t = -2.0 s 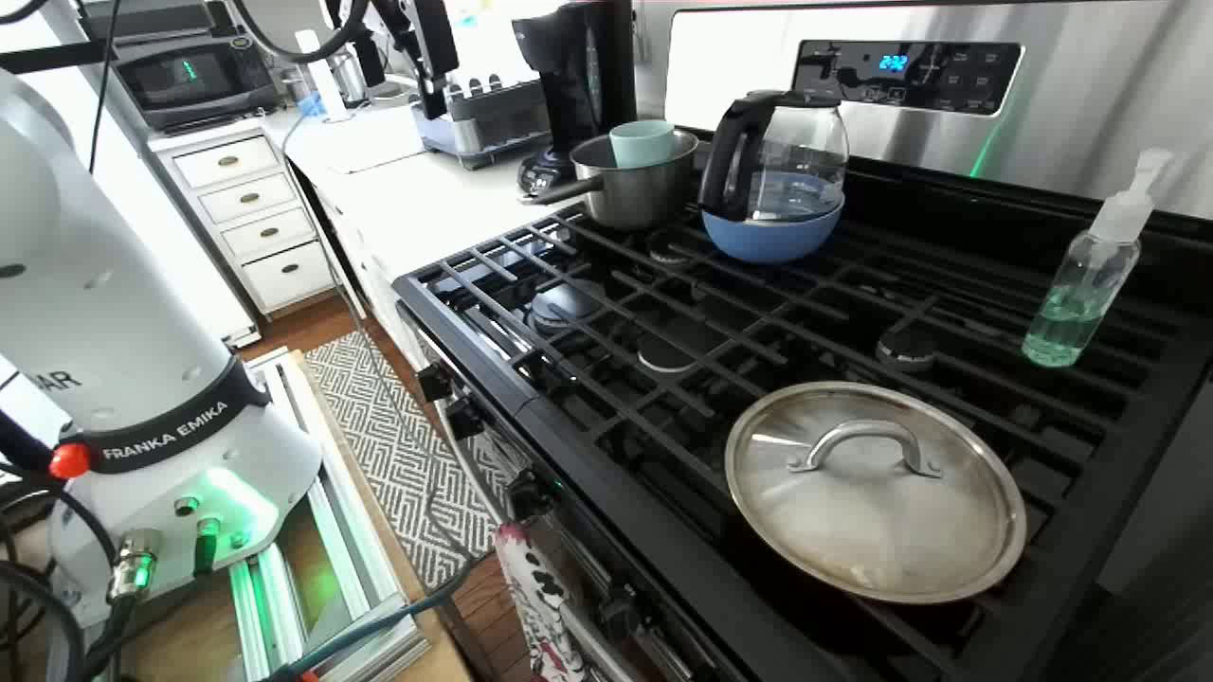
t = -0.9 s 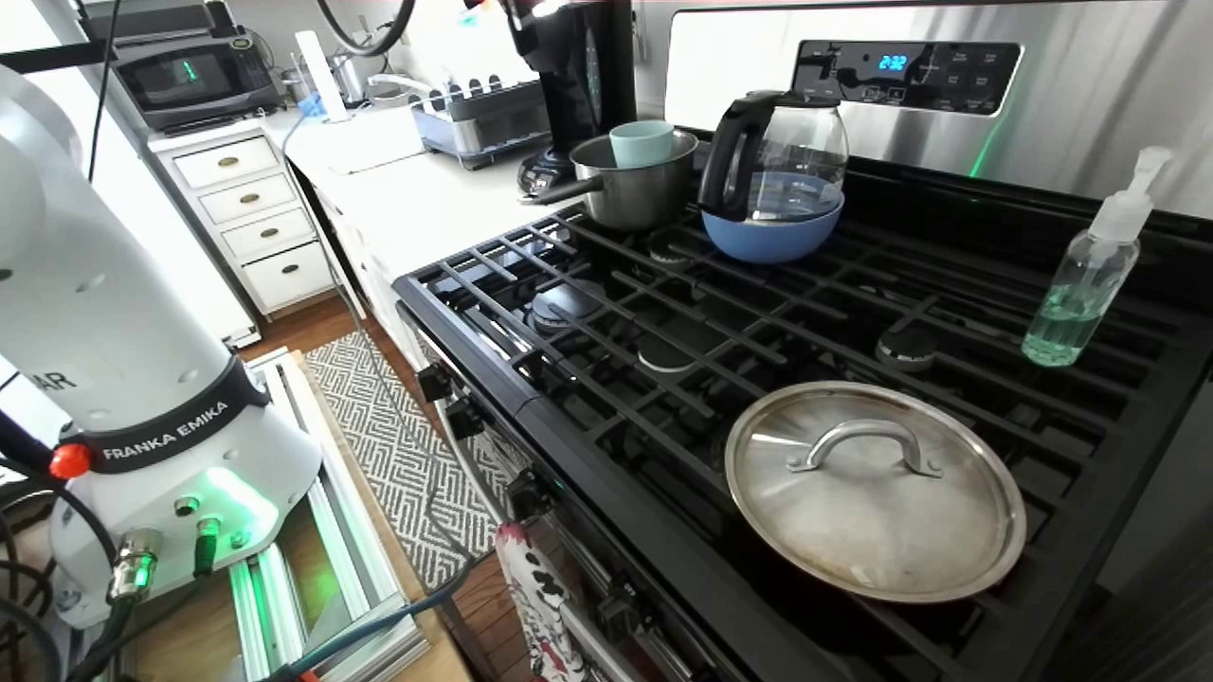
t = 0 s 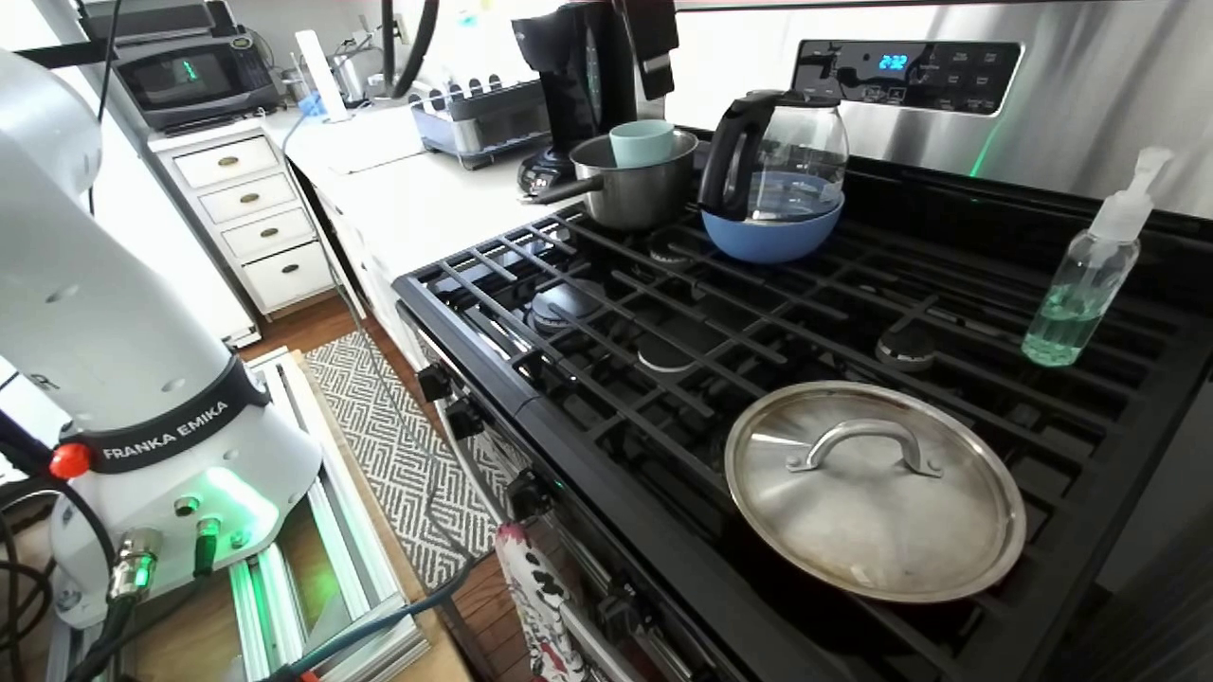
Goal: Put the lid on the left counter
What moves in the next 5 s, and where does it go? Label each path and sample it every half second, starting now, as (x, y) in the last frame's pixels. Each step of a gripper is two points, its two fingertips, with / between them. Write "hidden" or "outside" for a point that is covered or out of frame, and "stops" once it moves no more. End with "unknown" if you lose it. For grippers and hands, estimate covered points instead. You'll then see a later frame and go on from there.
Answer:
gripper: (658, 93)/(635, 29) (658, 93)/(635, 29) (692, 150)/(680, 76) (740, 246)/(740, 154) (740, 239)/(738, 149) (740, 239)/(739, 149) (834, 344)/(835, 244) (888, 482)/(884, 380) (903, 459)/(880, 371) (884, 460)/(871, 411) (881, 447)/(876, 433)

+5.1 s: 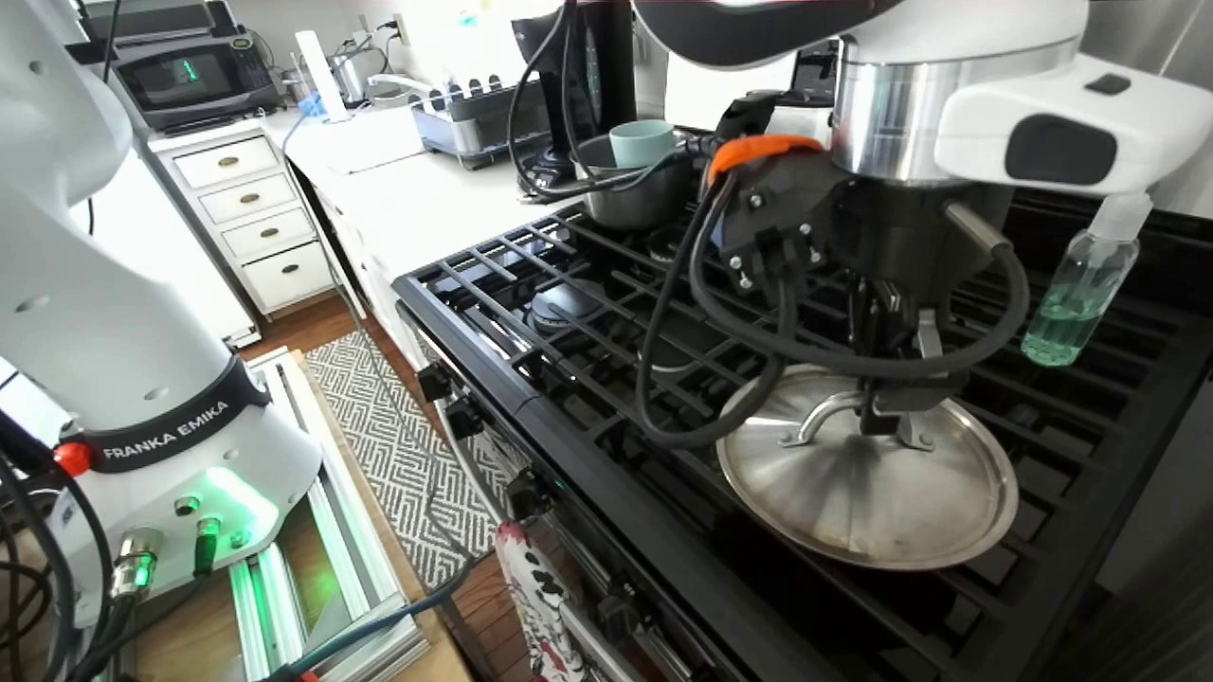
stainless steel lid: (866, 464) (705, 349) (549, 259) (496, 229) (488, 217) (497, 185) (505, 175) (494, 185) (487, 194) (496, 195) (505, 197)
gripper: (875, 430)/(870, 417) (728, 309)/(720, 299) (561, 222)/(553, 217) (512, 207)/(503, 204) (500, 195)/(490, 193) (502, 171)/(492, 171) (515, 159)/(505, 160) (500, 175)/(490, 175) (489, 174)/(481, 175) (505, 174)/(499, 176) (502, 182)/(498, 184)

